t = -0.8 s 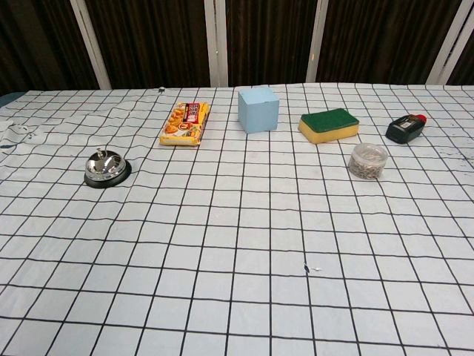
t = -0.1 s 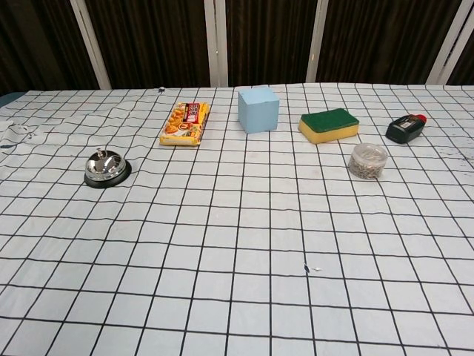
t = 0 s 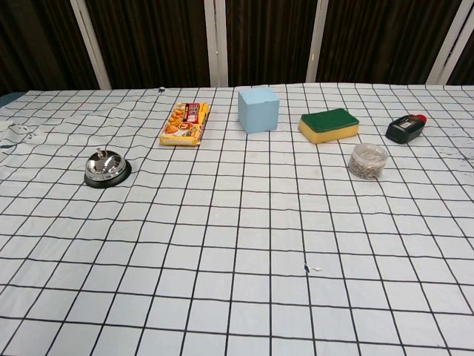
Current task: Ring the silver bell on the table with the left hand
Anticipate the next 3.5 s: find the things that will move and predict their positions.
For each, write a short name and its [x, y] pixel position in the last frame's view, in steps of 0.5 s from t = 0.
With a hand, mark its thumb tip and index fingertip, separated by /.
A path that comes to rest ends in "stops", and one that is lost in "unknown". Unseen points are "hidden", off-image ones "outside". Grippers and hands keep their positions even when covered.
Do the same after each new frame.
left robot hand: outside outside outside [99, 169]/[129, 139] [105, 171]/[136, 138] [101, 131]/[134, 95] outside outside

